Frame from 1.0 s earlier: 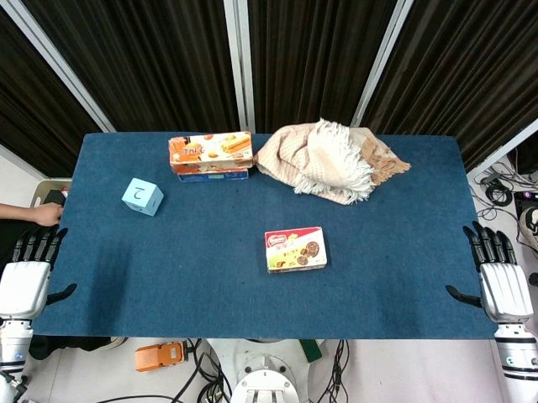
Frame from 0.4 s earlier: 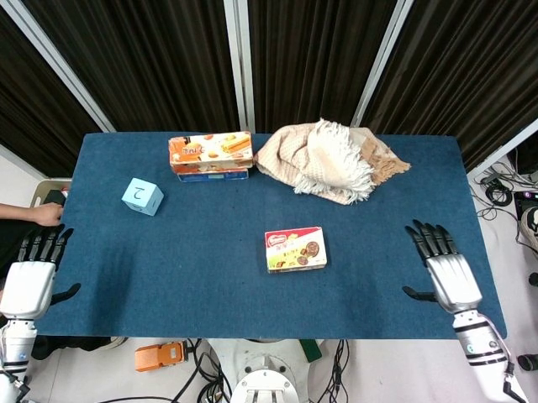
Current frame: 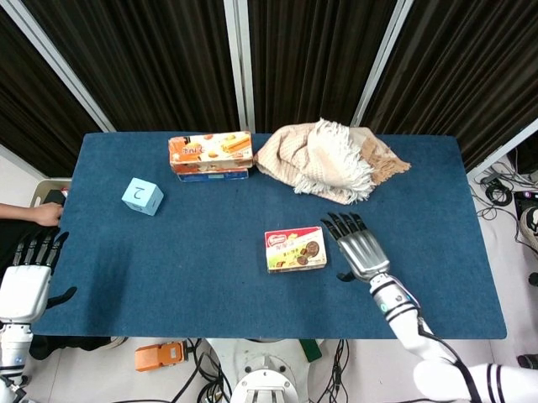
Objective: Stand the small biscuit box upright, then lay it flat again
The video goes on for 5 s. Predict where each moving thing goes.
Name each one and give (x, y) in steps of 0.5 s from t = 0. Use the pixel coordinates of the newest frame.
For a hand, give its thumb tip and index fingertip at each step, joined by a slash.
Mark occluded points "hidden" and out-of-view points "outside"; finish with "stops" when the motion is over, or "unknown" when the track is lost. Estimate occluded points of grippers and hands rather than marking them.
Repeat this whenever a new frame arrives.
small red and yellow biscuit box: (295, 249) (295, 249) (295, 249) (294, 241) (295, 232) (302, 234) stops
left robot hand: (76, 288)/(68, 233) (74, 290)/(66, 235) (73, 291)/(66, 236) (76, 289)/(69, 234) (82, 289)/(76, 233) (84, 288)/(78, 232) (85, 286)/(79, 231) (89, 285)/(84, 229) (89, 285)/(85, 230) (86, 286)/(81, 232) (86, 287)/(81, 232)
right robot hand: (338, 275)/(321, 220) (287, 277)/(265, 227) (280, 273)/(266, 228) (277, 260)/(273, 214) (283, 248)/(287, 201) (299, 250)/(303, 203) (307, 258)/(313, 201) (319, 266)/(320, 201) (317, 264)/(313, 200) (300, 262)/(292, 206) (298, 254)/(292, 207)

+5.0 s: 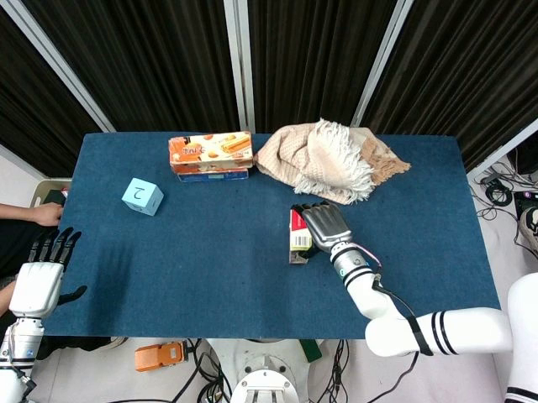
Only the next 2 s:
small red and yellow biscuit box: (300, 236) (288, 225) (293, 230) (300, 240) (302, 242)
left robot hand: (86, 287)/(81, 233) (92, 284)/(85, 229) (96, 282)/(91, 228) (95, 282)/(90, 228) (93, 279)/(85, 224)
right robot hand: (298, 254)/(292, 207) (294, 244)/(298, 195) (304, 248)/(314, 203) (316, 261)/(321, 209) (375, 260)/(387, 204)

